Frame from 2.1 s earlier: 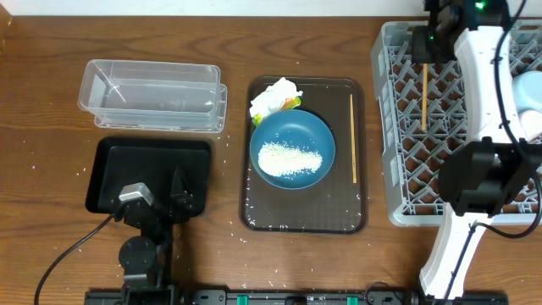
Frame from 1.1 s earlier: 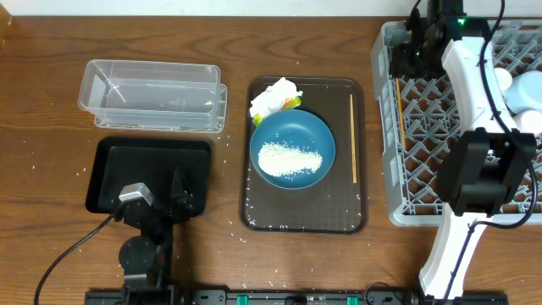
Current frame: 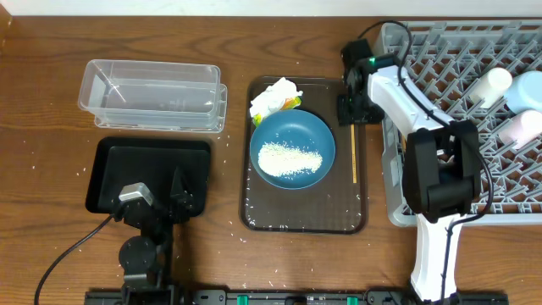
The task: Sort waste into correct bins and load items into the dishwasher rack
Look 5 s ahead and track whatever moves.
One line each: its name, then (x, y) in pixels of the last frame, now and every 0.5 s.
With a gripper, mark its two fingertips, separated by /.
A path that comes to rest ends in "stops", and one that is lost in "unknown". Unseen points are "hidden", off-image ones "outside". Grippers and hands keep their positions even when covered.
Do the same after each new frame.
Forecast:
wooden chopstick: (353, 138) (352, 139) (352, 119) (389, 82) (406, 84) (398, 107) stops
robot's left gripper: (141, 180)/(179, 169) (141, 180)/(179, 169) (141, 180)/(179, 169) (141, 180)/(179, 169) (141, 180)/(179, 169) (141, 180)/(179, 169) (141, 180)/(179, 169) (140, 179)/(178, 169) (136, 175)/(174, 164) (174, 143)/(213, 155) (209, 107)/(240, 108)
robot's right gripper: (345, 123)/(363, 122) (342, 134)/(354, 134) (348, 133)/(348, 133) (403, 61)/(403, 61) (398, 60)/(421, 59) (364, 66)/(398, 66) (305, 81)/(341, 73) (318, 66)/(355, 58) (321, 61)/(358, 52) stops

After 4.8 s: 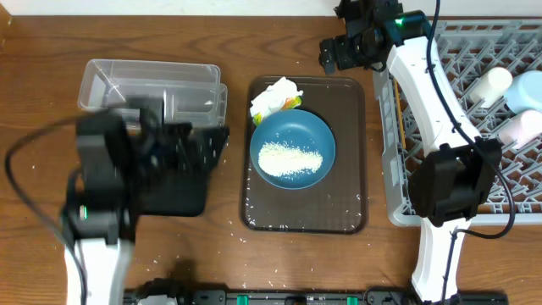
robot's left gripper: (193, 124)/(228, 127) (247, 139)/(283, 145) (279, 131)/(317, 148) (289, 137)/(325, 154) (296, 133)/(330, 149) (301, 127)/(340, 145) (304, 135)/(341, 144) (319, 157)/(347, 167) (316, 165)/(333, 172) (322, 171)/(332, 175) (325, 169)/(326, 169)
robot's right gripper: (321, 61)/(358, 53) (323, 57)/(361, 49) (331, 54)/(370, 46) (401, 44)/(445, 54) (490, 42)/(533, 67) (497, 44)/(539, 69) stops

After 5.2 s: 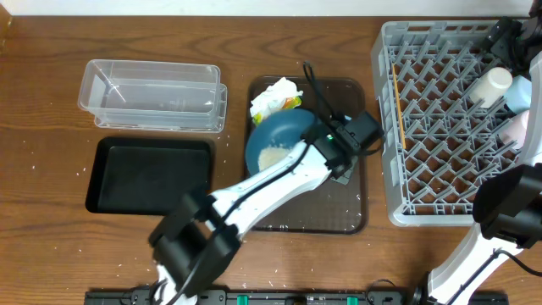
blue plate: (287, 148) (253, 131) (206, 132) (191, 134) (178, 135) (172, 142) (168, 152) (157, 151) (146, 149) (135, 148) (190, 136)
pile of white rice: (285, 164) (247, 147) (202, 147) (187, 147) (172, 152) (165, 168) (161, 186) stops
robot's left gripper: (327, 161)/(328, 162) (292, 135)/(293, 135) (234, 112)/(235, 111) (210, 105)/(211, 105) (182, 107)/(182, 106) (173, 109)/(173, 109) (157, 123)/(157, 122) (123, 127)/(122, 126) (115, 129)/(115, 128) (116, 130)/(115, 129) (195, 125)/(195, 124)

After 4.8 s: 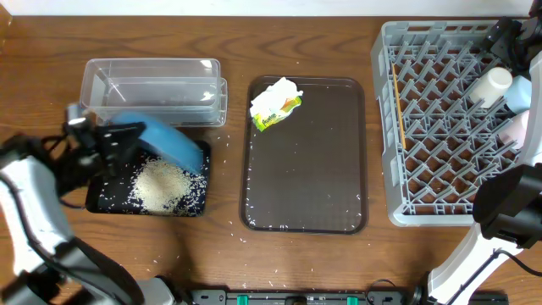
blue plate: (158, 143) (238, 126) (289, 159) (301, 177) (306, 191) stops
robot's left gripper: (149, 126)/(149, 125) (260, 131)/(261, 131) (329, 178)/(331, 179) (329, 187)/(336, 190) (291, 147)/(303, 150) (165, 128)/(192, 115) (211, 102)/(238, 95) (260, 64)/(289, 71) (262, 84)/(287, 94) (260, 96)/(279, 105) (267, 107)/(268, 107)

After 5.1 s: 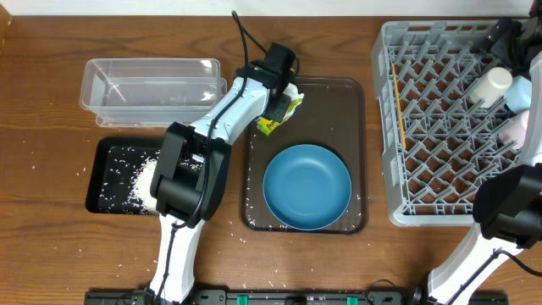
crumpled white napkin: (279, 100) (279, 81) (225, 58) (166, 103) (158, 109) stops
yellow-green snack wrapper: (279, 114) (279, 115) (279, 115) (279, 115) (279, 115) (279, 115) (279, 115) (280, 115) (274, 109) (238, 72) (191, 70)
robot's left gripper: (267, 108)/(267, 108) (265, 89)/(266, 89) (211, 71)/(212, 71) (168, 86)/(183, 69) (251, 88)/(273, 88) (263, 96)/(285, 105) (263, 110)/(281, 118) (268, 112)/(279, 117) (273, 115)/(274, 115) (248, 78)/(249, 78) (159, 75)/(168, 65)

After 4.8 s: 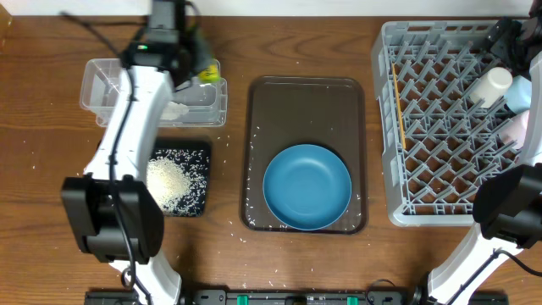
yellow-green snack wrapper: (203, 54) (173, 94) stops
robot's left gripper: (188, 63)/(189, 63) (149, 91)/(163, 72) (147, 124)/(163, 107) (149, 192)/(177, 166) (146, 197)/(178, 169) (162, 178)/(200, 170) (171, 183)/(209, 185) (164, 174)/(204, 177) (163, 175)/(204, 179) (157, 172)/(200, 175) (157, 172)/(200, 175)

